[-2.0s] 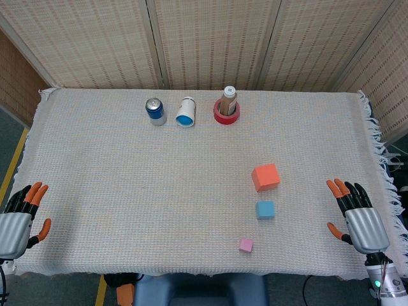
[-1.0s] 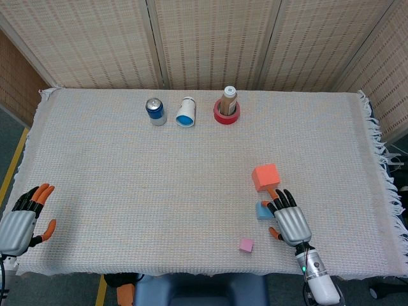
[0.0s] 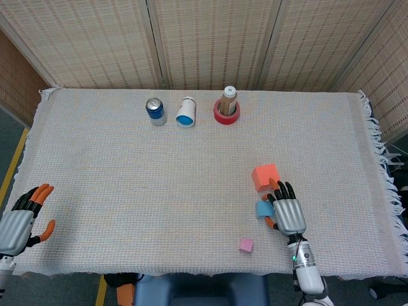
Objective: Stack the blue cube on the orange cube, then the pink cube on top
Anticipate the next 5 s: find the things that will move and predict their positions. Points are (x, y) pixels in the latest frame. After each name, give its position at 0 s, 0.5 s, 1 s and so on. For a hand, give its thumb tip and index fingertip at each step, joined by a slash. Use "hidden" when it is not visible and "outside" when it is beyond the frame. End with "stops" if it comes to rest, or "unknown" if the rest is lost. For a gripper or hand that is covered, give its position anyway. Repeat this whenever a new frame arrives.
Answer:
blue cube: (265, 210) (265, 210) (257, 195) (265, 180) (268, 174) stops
left robot hand: (53, 221)/(53, 187) (52, 220)/(52, 186) (53, 220)/(53, 186) (55, 220)/(56, 187) (56, 220)/(57, 187) (56, 220)/(57, 187) (58, 221)/(59, 188) (57, 221)/(59, 187) (59, 222)/(60, 189) (61, 225)/(63, 191) (60, 226)/(62, 192)
right robot hand: (266, 218)/(263, 198) (266, 218)/(263, 200) (260, 204)/(254, 185) (268, 189)/(262, 170) (271, 183)/(265, 165) (271, 181)/(265, 163) (272, 181)/(266, 164) (273, 182)/(263, 152) (263, 212)/(253, 180) (255, 250)/(247, 224) (250, 255)/(246, 233)

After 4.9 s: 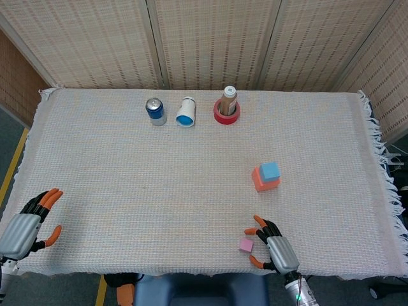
pink cube: (246, 245) (246, 245) (248, 241) (248, 226) (257, 207) (279, 184) (279, 175) (277, 169) (273, 169) stops
left robot hand: (60, 226)/(62, 192) (59, 226)/(62, 191) (59, 225)/(61, 191) (62, 227)/(65, 193) (66, 229)/(71, 196) (69, 229)/(74, 197) stops
right robot hand: (251, 256)/(245, 232) (249, 252)/(247, 237) (251, 249)/(249, 234) (253, 233)/(247, 219) (262, 213)/(255, 199) (284, 190)/(278, 176) (285, 180)/(279, 167) (281, 176)/(276, 162) (279, 176)/(273, 162) stops

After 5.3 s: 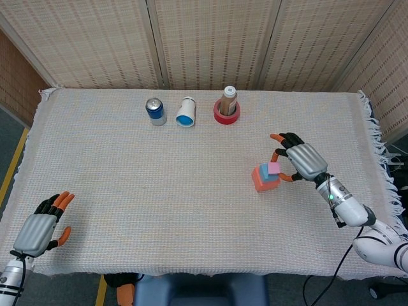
right robot hand: (279, 175)/(273, 161) (277, 175)/(272, 161) (278, 174)/(271, 161) (279, 173)/(269, 160) (280, 172)/(270, 160) (279, 173)/(269, 160) (279, 172)/(269, 160) (280, 170)/(266, 154) (280, 174)/(266, 152) (286, 177)/(274, 149) (296, 178)/(286, 145)

